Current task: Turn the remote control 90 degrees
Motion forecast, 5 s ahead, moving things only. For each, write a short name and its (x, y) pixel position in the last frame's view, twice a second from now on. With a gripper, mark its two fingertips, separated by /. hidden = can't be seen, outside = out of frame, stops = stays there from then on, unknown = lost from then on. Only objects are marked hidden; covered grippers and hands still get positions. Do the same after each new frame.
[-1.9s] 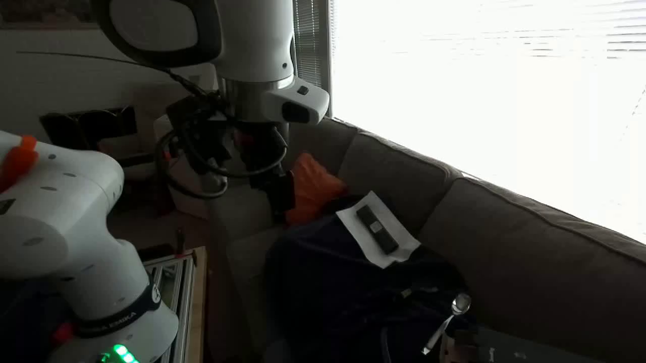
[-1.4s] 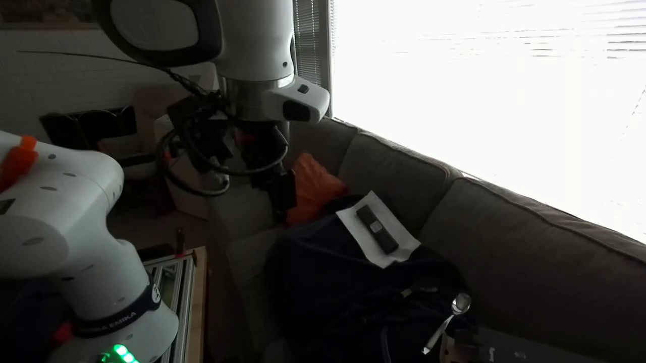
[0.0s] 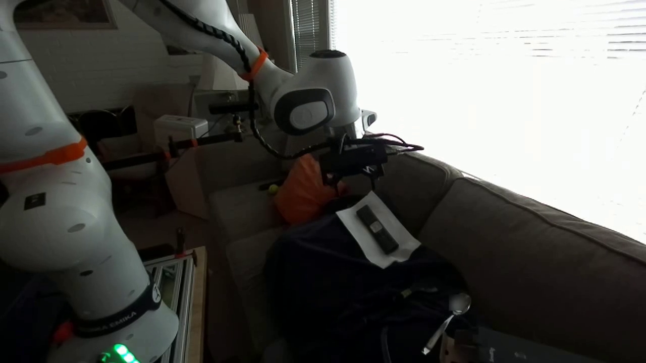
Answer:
gripper: (372, 188)/(340, 194) (375, 186)/(342, 192) (374, 187)/(344, 194) (376, 189)/(350, 196) (376, 215)/(352, 225) (387, 214)/(365, 226) (389, 213)/(368, 224) (389, 212)/(367, 223) (383, 217)/(361, 228) (386, 221)/(365, 233) (381, 221)/(362, 233)

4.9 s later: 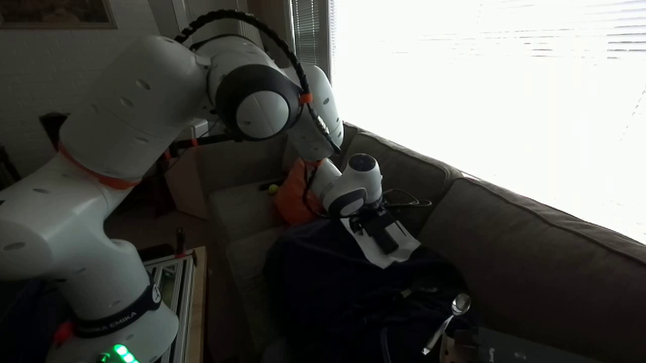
black remote control: (376, 229) (376, 229) (376, 229) (376, 229) (377, 230) (376, 226) (373, 221) (371, 217) (369, 216) (368, 217) (370, 222)
gripper: (381, 221)/(362, 233) (383, 221)/(365, 233) (383, 223)/(369, 232) (383, 224)/(371, 232) (384, 224)/(371, 233) (382, 226)/(372, 233) (377, 215)/(365, 220) (379, 218)/(365, 218) (379, 218)/(365, 214) (373, 222)/(361, 216) (375, 229)/(363, 223)

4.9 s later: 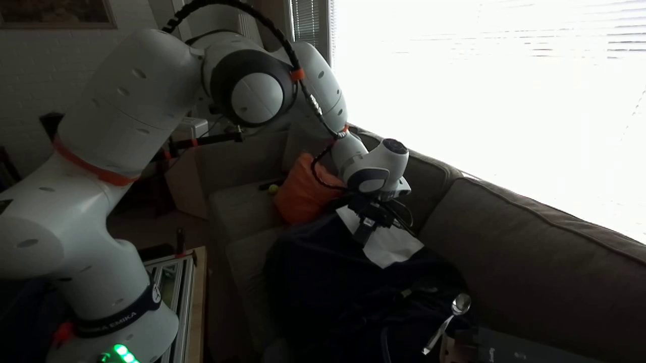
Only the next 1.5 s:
gripper: (375, 229)/(363, 223) (379, 231)/(363, 224) (385, 204)/(360, 202) (365, 186)/(339, 182)

